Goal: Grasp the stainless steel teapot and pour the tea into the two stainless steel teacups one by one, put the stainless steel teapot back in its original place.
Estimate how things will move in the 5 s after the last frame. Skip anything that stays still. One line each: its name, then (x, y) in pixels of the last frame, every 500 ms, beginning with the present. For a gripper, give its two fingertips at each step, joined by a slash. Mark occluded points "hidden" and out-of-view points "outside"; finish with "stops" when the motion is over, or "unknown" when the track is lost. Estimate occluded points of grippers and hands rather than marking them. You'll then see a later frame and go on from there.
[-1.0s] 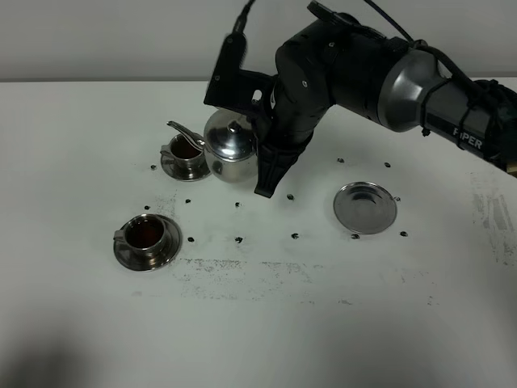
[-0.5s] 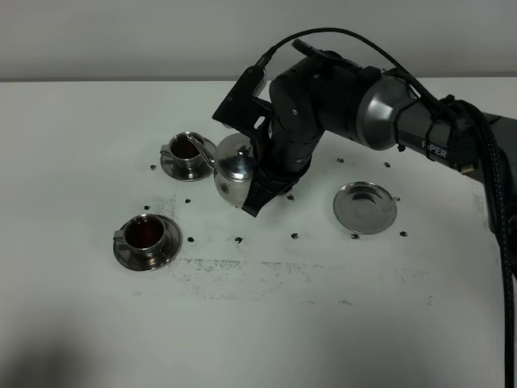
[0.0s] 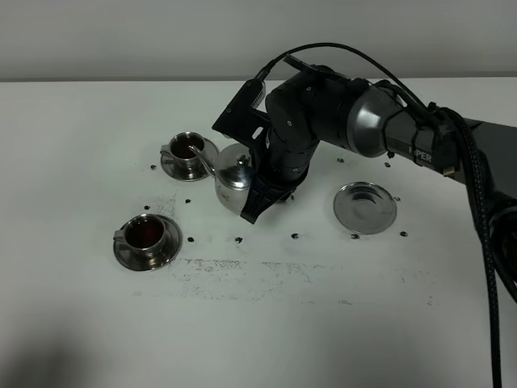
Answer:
stainless steel teapot: (242, 179) (304, 163) (369, 181) (366, 191) stops
black robot gripper: (263, 203)/(273, 192) (326, 189)/(336, 179) (387, 209)/(397, 201) (382, 219)/(393, 210) (378, 220)/(396, 209) (375, 221)/(399, 207) (391, 194)/(410, 174) outside outside outside outside

